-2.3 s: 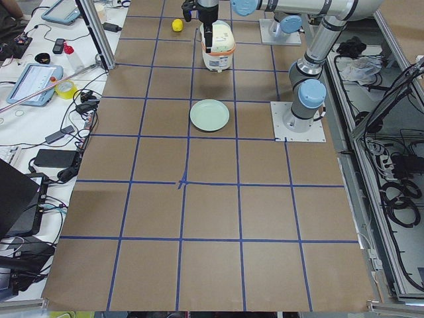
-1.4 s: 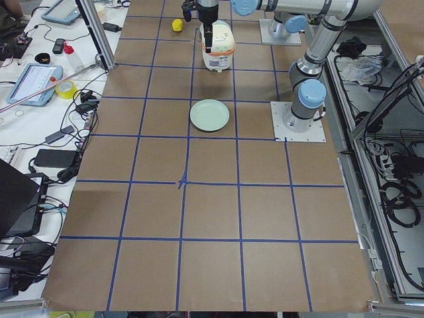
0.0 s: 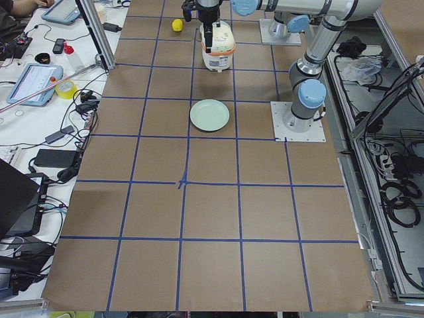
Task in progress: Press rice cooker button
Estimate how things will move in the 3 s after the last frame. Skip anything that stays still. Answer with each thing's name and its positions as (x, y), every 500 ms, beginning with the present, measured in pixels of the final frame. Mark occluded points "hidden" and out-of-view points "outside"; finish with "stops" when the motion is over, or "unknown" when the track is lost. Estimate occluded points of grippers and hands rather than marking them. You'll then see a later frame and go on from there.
white rice cooker lid: (218, 35) (219, 33) (220, 31) (222, 29) stops

